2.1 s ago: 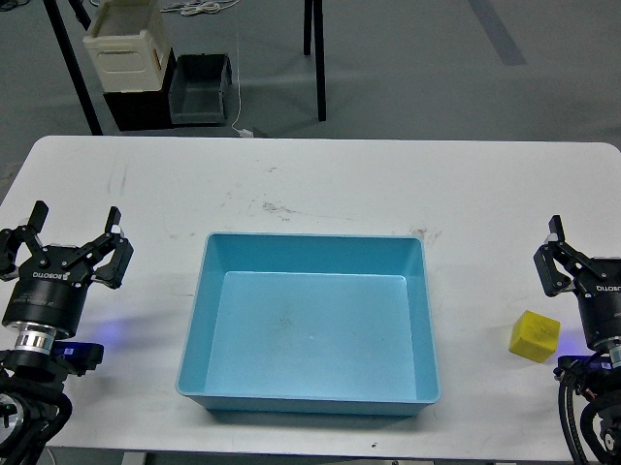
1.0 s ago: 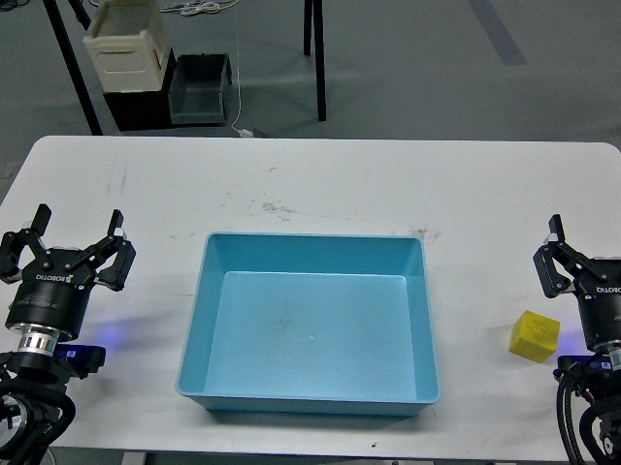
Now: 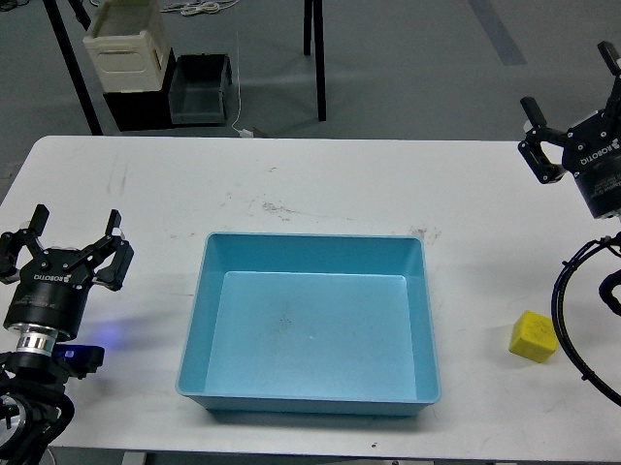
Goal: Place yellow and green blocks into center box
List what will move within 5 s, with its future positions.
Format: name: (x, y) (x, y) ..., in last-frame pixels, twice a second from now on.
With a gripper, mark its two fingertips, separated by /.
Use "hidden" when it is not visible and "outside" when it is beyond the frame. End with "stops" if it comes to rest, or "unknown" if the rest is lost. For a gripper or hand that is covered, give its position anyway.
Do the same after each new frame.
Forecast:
yellow block: (535, 336) (535, 336) (535, 336) (535, 336) (535, 336) (535, 336) (535, 336) (535, 336) (533, 339) (516, 240) (498, 130)
left gripper: (43, 207)/(115, 212) (39, 206)/(111, 210) (34, 205)/(107, 208) (28, 203)/(102, 205) (29, 202)/(103, 203) (31, 203)/(104, 205) (32, 203)/(105, 205) (34, 205)/(106, 207) (32, 204)/(105, 205) stops
right gripper: (527, 100)/(604, 45) (491, 110)/(546, 51) (451, 147)/(493, 95) (411, 185)/(440, 138) (478, 272)/(494, 214) (508, 332)/(523, 277) (533, 364)/(545, 307) (530, 360)/(541, 307) (520, 355)/(531, 316) (501, 252)/(518, 219) (480, 141)/(505, 110)

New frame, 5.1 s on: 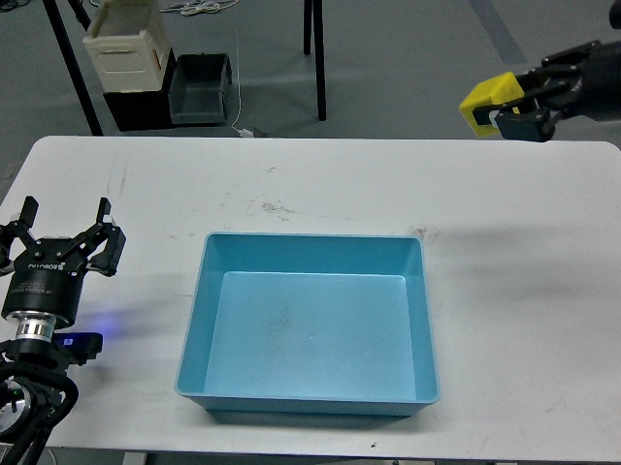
yellow block: (494, 105) (402, 148) (353, 234) (315, 307) (321, 322) (319, 330) stops
left gripper: (31, 200)/(104, 201) (23, 191)/(96, 191) (12, 180)/(87, 178) (3, 168)/(78, 165) (0, 145)/(58, 143) (0, 122)/(31, 120) outside outside outside outside (73, 182)/(115, 206)
right gripper: (475, 115)/(502, 85) (390, 163)/(409, 131) (349, 253)/(357, 222) (317, 329)/(317, 299) (319, 342)/(318, 309) (307, 330)/(307, 291) (271, 252)/(284, 209) (226, 147)/(260, 104) outside (473, 3)/(542, 0) (548, 29)/(601, 0)

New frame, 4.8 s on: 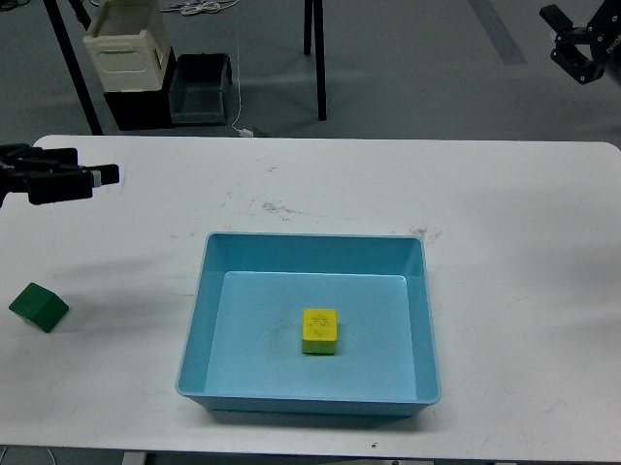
green block: (39, 306) (39, 306) (39, 306) (39, 306) (42, 307) (44, 309) (43, 310) (41, 308) (43, 289) (99, 212) (160, 219)
left gripper: (77, 156)/(118, 173) (61, 232)/(102, 265) (31, 261)/(71, 296) (20, 276)/(59, 310) (33, 279)/(71, 308) (38, 281)/(72, 309) (33, 283)/(68, 311) (40, 289)/(67, 310) (43, 271)/(68, 290) (100, 195)/(122, 214) (161, 200)/(182, 223)
right gripper: (545, 11)/(604, 0) (551, 62)/(596, 0) (547, 72)/(587, 2) (544, 82)/(583, 13) (545, 84)/(582, 16) (545, 87)/(582, 19) (545, 89)/(582, 21) (544, 92)/(580, 25) (550, 84)/(586, 24) (579, 34)/(616, 3) outside

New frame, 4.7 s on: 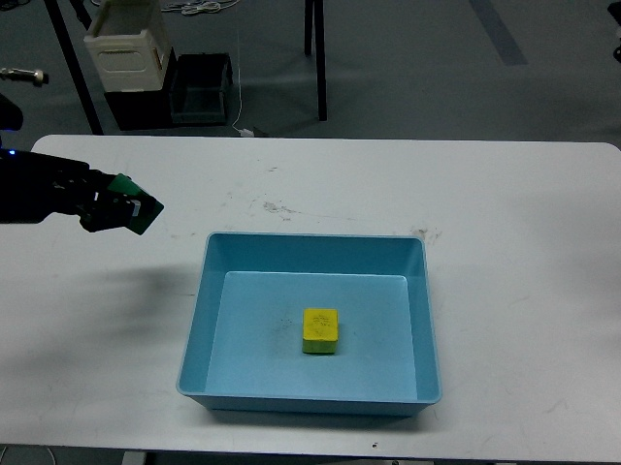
green block: (132, 203) (182, 230) (232, 256) (273, 281) (285, 294) stops
left gripper: (132, 185)/(153, 205) (183, 211)/(203, 236) (234, 237)/(253, 268) (273, 258)/(291, 294) (288, 239)/(309, 276) (308, 144)/(342, 151) (152, 72)/(204, 108) (24, 31)/(78, 81) (0, 85)/(40, 110) (14, 156)/(81, 172) (37, 214)/(111, 225)
right gripper: (611, 7)/(619, 0) outside outside outside outside (563, 0)/(619, 0) (471, 13)/(543, 0) (404, 31)/(484, 1) (449, 71)/(526, 34) (518, 136)/(596, 125) (528, 196)/(602, 195)

